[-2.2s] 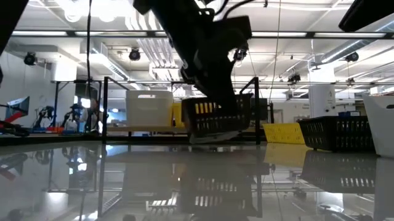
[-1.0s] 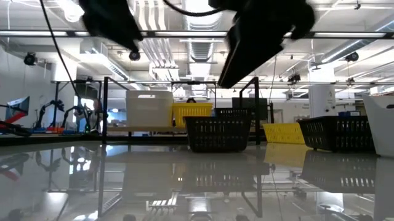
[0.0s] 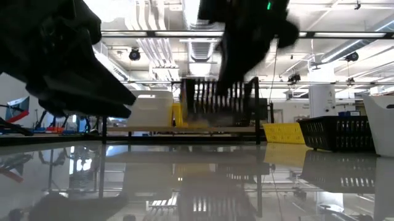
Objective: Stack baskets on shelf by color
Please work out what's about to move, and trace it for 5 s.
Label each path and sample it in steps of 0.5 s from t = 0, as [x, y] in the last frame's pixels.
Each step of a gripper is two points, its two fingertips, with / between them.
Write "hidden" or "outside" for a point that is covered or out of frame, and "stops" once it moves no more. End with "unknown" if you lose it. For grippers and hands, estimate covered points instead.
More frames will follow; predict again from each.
black slotted basket: [215, 103] [219, 87] [227, 94] [232, 108] [234, 114] [235, 115] [235, 115] [235, 115] [235, 115] [235, 115] hidden
white plastic bin: [391, 126] [391, 126] [391, 126] [391, 126] [391, 126] [391, 126] [391, 126] [391, 126] [391, 126] [391, 126] [329, 114]
left gripper: [130, 114]/[135, 99] [132, 118]/[137, 105] [133, 119]/[138, 106] [133, 118]/[138, 106] [133, 118]/[138, 106] [133, 118]/[138, 106] [138, 119]/[145, 107] [140, 119]/[148, 107] [140, 119]/[148, 107] [156, 94]/[164, 79] outside
right gripper: [220, 94]/[219, 90] [220, 82]/[220, 79] [228, 91]/[228, 88] [234, 104]/[234, 101] [238, 86]/[236, 83] [293, 67]/[290, 64] [335, 88]/[330, 84] [360, 71]/[355, 69] outside outside [329, 9]/[323, 6]

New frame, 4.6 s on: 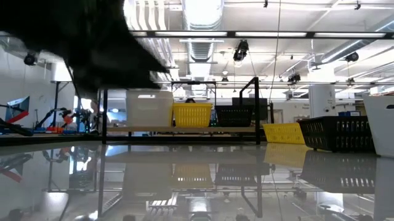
white plastic bin: [391, 126] [314, 110] [211, 90] [201, 112] [198, 122] [198, 122] [187, 116] [157, 71] [160, 41] [159, 73] [159, 91]
white plastic bin: [150, 109] [150, 109] [150, 109] [150, 109] [150, 109] [150, 109] [150, 109] hidden [151, 109] [154, 108] [158, 108]
yellow slotted basket: [192, 115] [192, 115] hidden [192, 115] [192, 115] [192, 115] [192, 115] [192, 115] [194, 115] [198, 115] [202, 115]
left gripper: [160, 88]/[169, 72] outside outside outside outside [193, 88]/[202, 77] [185, 111]/[186, 106] [139, 37]/[142, 35] [145, 16]/[147, 15] [150, 53]/[152, 51] [152, 75]/[154, 72]
right gripper: outside [329, 9]/[323, 6] [184, 87]/[181, 81] [175, 88]/[171, 84] [200, 62]/[194, 59] outside outside outside outside outside outside

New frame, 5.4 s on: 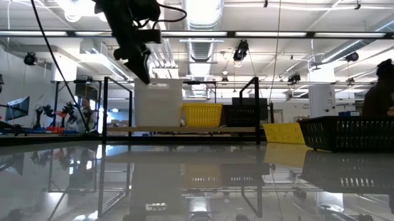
white plastic bin: [158, 99] [158, 99] [160, 99] [160, 99] [160, 99] [157, 98] [147, 97] [144, 98] stops
white plastic bin: [158, 108] [158, 108] [159, 108] [159, 108] [159, 108] [157, 108] [148, 106] [144, 107] stops
left gripper: [147, 84]/[149, 81] [153, 53]/[157, 50] [180, 79]/[182, 76] [177, 73]/[180, 70] [169, 70]/[172, 67] [163, 103]/[164, 100] [149, 98]/[151, 95] [153, 79]/[156, 77] [166, 69]/[169, 67] [203, 95]/[206, 92] [200, 110]/[202, 108]

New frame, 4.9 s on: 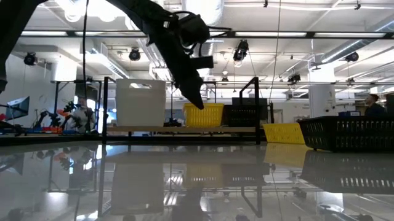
black slotted basket: [241, 115] [239, 115] [238, 115] [238, 115] [238, 115] [239, 115] [250, 117] [260, 119] stops
black slotted basket: [241, 117] [239, 117] [238, 117] [238, 117] [238, 117] [239, 117] [249, 119] [259, 122] stops
yellow slotted basket: [204, 115] [199, 115] [192, 114] [188, 114] stops
left gripper: [201, 109]/[204, 107] [195, 111]/[197, 109] [187, 109]/[189, 107] [190, 90]/[193, 88] [222, 77]/[225, 75] [239, 107]/[243, 106] [234, 104]/[237, 102] [229, 101]/[231, 98] [212, 75]/[215, 73] [178, 70]/[180, 68] [178, 68]/[181, 65]
right gripper: outside outside outside outside outside outside outside outside outside [294, 52]/[291, 48] [281, 74]/[278, 71]

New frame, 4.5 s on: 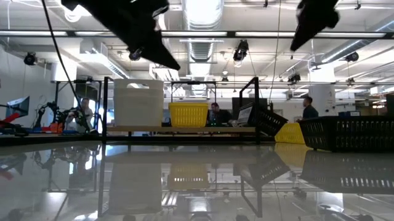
black slotted basket: [261, 119] [262, 120] [263, 120] [263, 121] [277, 96] [284, 78] [262, 88] [240, 98] [226, 107] [225, 112] [225, 113]
black slotted basket: [260, 122] [261, 122] [261, 123] [262, 123] [276, 98] [283, 81] [261, 91] [239, 101] [225, 110] [225, 114] [225, 115]
left gripper: [178, 70]/[180, 68] [178, 68]/[181, 65] [178, 66]/[181, 63] [177, 64]/[181, 60] [178, 64]/[181, 59] [177, 61]/[181, 57] [172, 51]/[176, 45] [168, 41]/[170, 33] [165, 35]/[168, 27] stops
right gripper: [294, 52]/[291, 48] [281, 74]/[278, 71] [269, 97]/[266, 94] [257, 119]/[254, 116] [271, 90]/[270, 87] [279, 68]/[277, 66] [255, 79]/[255, 77] [232, 90]/[232, 87] [218, 99]/[218, 97] [217, 104]/[216, 101] [221, 74]/[219, 71]

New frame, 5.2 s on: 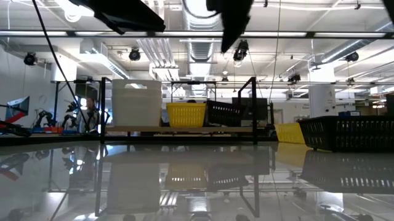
black slotted basket: [346, 133] [346, 133] [346, 133] [346, 133] [346, 133] [348, 133] [322, 115] [248, 67] [222, 67] [225, 86] [228, 96]
left gripper: [163, 32]/[165, 25] [163, 16]/[162, 5] [189, 28]/[191, 19] [194, 28]/[196, 19] [184, 26]/[186, 16] [180, 23]/[182, 14] [175, 21]/[177, 13] [162, 17]/[164, 9] [156, 16]/[159, 7] stops
right gripper: [224, 53]/[222, 50] [321, 37]/[318, 34] [332, 62]/[329, 59] [305, 81]/[300, 79] [307, 110]/[304, 107] [306, 131]/[305, 127] [290, 123]/[292, 119] [238, 69]/[239, 65] [221, 65]/[222, 62] [224, 83]/[226, 80] [227, 94]/[228, 91]

